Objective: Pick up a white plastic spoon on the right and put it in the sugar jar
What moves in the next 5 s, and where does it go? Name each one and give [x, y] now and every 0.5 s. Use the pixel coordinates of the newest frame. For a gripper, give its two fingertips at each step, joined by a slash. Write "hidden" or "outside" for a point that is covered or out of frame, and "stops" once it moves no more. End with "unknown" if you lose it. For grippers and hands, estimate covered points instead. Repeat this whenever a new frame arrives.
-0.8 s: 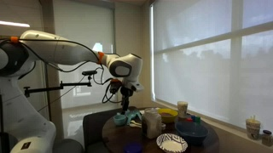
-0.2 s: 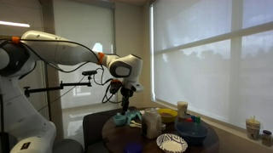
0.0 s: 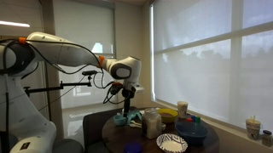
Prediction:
white plastic spoon: [139, 126] [139, 126] [139, 126] [139, 126] [139, 126] [139, 126] [139, 126] [139, 126] [139, 121] [141, 103] [143, 101]
gripper: [125, 117]/[126, 110] [130, 121]/[132, 116] [133, 126]/[138, 121] [136, 128]/[140, 123] [139, 130]/[141, 126] [140, 128]/[141, 125] [139, 129]/[142, 124] [141, 128]/[141, 126] [140, 121]/[141, 120] [143, 103]/[143, 102] [144, 102]/[144, 101]

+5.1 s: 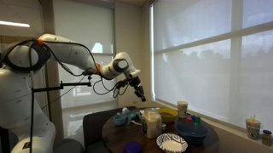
white plastic spoon: [143, 101] [154, 97] [157, 100] [157, 103] [157, 105] [157, 106] [155, 108] [154, 110] [152, 112] stops
gripper: [145, 101]/[145, 100] [157, 95]/[157, 94] [159, 99]/[159, 99] [159, 102]/[159, 101] [159, 103]/[160, 103] [159, 104]/[159, 103] [156, 107]/[156, 107] [153, 109]/[154, 109] [154, 105]/[156, 105] [153, 100]/[157, 98] [153, 93]/[157, 91]

